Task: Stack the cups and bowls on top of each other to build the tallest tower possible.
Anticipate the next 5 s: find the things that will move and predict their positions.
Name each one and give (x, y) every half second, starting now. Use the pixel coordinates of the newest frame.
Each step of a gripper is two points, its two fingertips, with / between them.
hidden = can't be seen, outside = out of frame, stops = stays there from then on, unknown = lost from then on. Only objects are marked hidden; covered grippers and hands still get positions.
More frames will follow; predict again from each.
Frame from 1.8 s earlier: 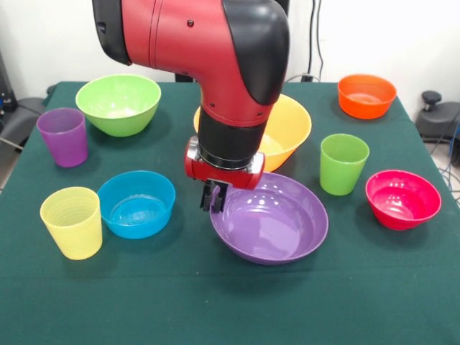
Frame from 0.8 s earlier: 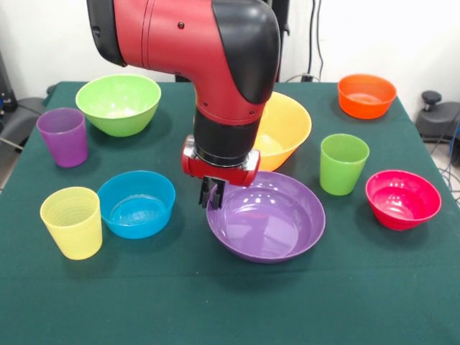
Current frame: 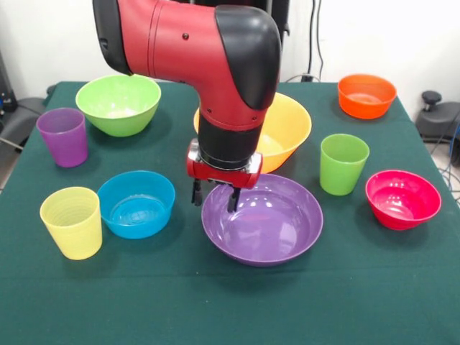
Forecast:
purple bowl: (262, 220) (253, 219) (254, 222) (255, 223) (263, 225) (268, 226) (269, 226) (270, 226) (273, 222) (278, 211) (280, 201)
gripper: (227, 212)/(202, 206) (229, 209)/(205, 204) (231, 214)/(206, 209) (232, 216)/(207, 212) (227, 220)/(218, 218) (228, 220)/(220, 219) (229, 220)/(221, 219) (230, 220)/(222, 219) (231, 213)/(225, 212) (233, 196)/(233, 196) (234, 186)/(234, 186)

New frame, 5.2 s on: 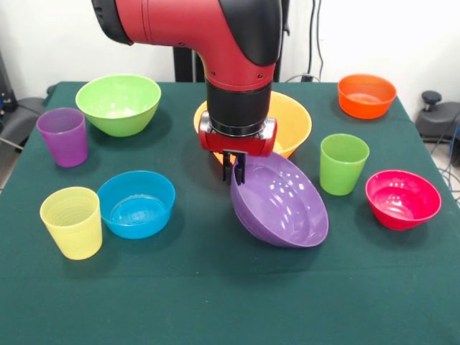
purple bowl: (279, 199) (279, 198) (280, 193) (282, 167) (283, 153) (284, 147) (289, 133) (293, 115) (298, 103) (308, 94) (324, 87)
gripper: (236, 182)/(236, 182) (237, 180)/(237, 180) (236, 173)/(236, 173) (237, 147)/(237, 147) (236, 135)/(236, 135) (237, 131)/(237, 131) (243, 115)/(243, 115) (249, 98)/(249, 98) (254, 88)/(254, 88) (270, 83)/(270, 83) (288, 81)/(288, 81)

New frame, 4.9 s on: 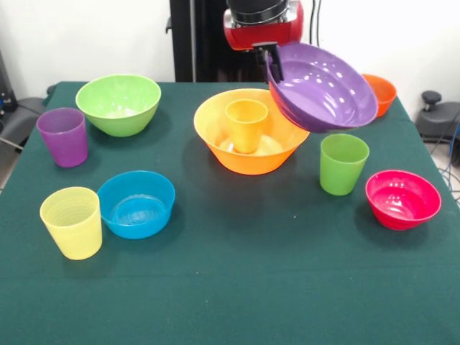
purple bowl: (322, 88) (346, 76) (356, 66) (357, 60) (353, 57) (350, 57) (341, 56) (323, 53) (316, 51) stops
gripper: (281, 82)/(281, 82) (301, 75)/(301, 75) (309, 67)/(309, 67) (310, 64)/(310, 64) (307, 62)/(307, 62) (304, 63)/(304, 63) (296, 63)/(296, 63) (279, 60)/(279, 60) (272, 58)/(272, 58) (273, 57)/(273, 57) (270, 61)/(270, 61)

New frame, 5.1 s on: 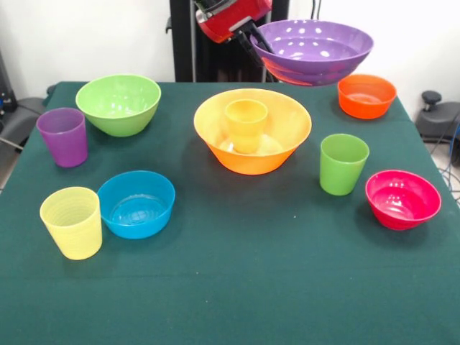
purple bowl: (312, 52) (298, 52) (290, 49) (286, 41) (277, 31) (264, 24) (259, 19) (259, 19) (264, 35) (265, 50) (259, 53)
gripper: (270, 61)/(270, 61) (259, 61)/(259, 61) (252, 58)/(252, 58) (249, 50)/(249, 50) (240, 39)/(240, 39) (230, 32)/(230, 32) (224, 27)/(224, 27) (224, 28)/(224, 28) (227, 44)/(227, 44) (230, 60)/(230, 60) (222, 62)/(222, 62)

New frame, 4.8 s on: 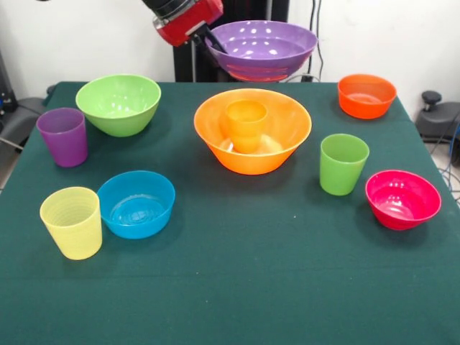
purple bowl: (262, 52) (254, 55) (255, 72) (254, 78) (252, 80) (250, 81) (249, 83) (247, 86) (246, 87) (246, 89) (247, 93)
gripper: (228, 60)/(228, 60) (219, 64)/(219, 64) (217, 78)/(217, 78) (217, 87)/(217, 87) (215, 88)/(215, 88) (213, 90)/(213, 90) (212, 91)/(212, 91) (211, 93)/(211, 93) (209, 95)/(209, 95) (208, 96)/(208, 96) (209, 99)/(209, 99)

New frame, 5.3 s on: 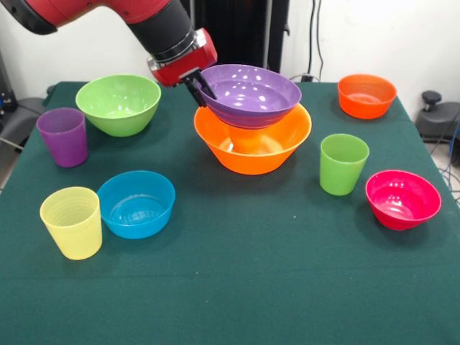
yellow-orange cup: (246, 127) (246, 127) (248, 127) (249, 127) stops
gripper: (212, 103)/(212, 103) (212, 104)/(212, 104) (214, 104)/(214, 104) (216, 105)/(216, 105) (216, 105)/(216, 105) (215, 105)/(215, 105) (215, 105)/(215, 105) (217, 105)/(217, 105) (220, 105)/(220, 105) (219, 105)/(219, 105) (229, 101)/(210, 110)

